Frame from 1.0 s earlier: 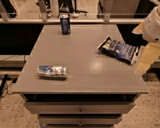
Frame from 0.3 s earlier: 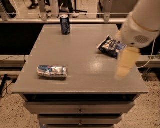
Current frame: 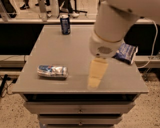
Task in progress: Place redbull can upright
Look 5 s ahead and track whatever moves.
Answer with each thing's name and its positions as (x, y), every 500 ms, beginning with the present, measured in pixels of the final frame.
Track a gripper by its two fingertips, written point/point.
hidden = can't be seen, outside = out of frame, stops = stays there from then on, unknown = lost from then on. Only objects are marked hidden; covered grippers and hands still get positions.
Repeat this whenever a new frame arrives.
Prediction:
silver and blue Red Bull can: (52, 72) (52, 72) (52, 72) (52, 72) (52, 72) (53, 71) (56, 70) (58, 68) (62, 65) (61, 55) (59, 43)
robot gripper: (92, 89)/(96, 43) (53, 98)/(62, 49) (23, 97)/(38, 51) (27, 94)/(43, 50) (29, 87)/(49, 50) (32, 82)/(52, 53) (41, 77)/(53, 59) (47, 73)/(54, 62) (49, 70)/(54, 60) (47, 55)/(51, 47) (47, 40)/(50, 32)

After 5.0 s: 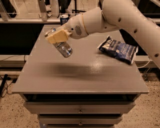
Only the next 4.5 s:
silver and blue Red Bull can: (59, 43) (56, 43) (51, 42) (47, 42) (50, 46) (52, 49) (55, 50) (58, 51) (60, 50) (58, 50)
robot gripper: (47, 40)/(50, 32) (44, 41)/(47, 33) (41, 39)/(46, 30) (38, 40)/(45, 30) (41, 44)/(48, 34) (45, 48)/(52, 38) (50, 51)/(58, 38) (55, 53)/(65, 38) (59, 58)/(74, 34) (60, 58)/(75, 33)

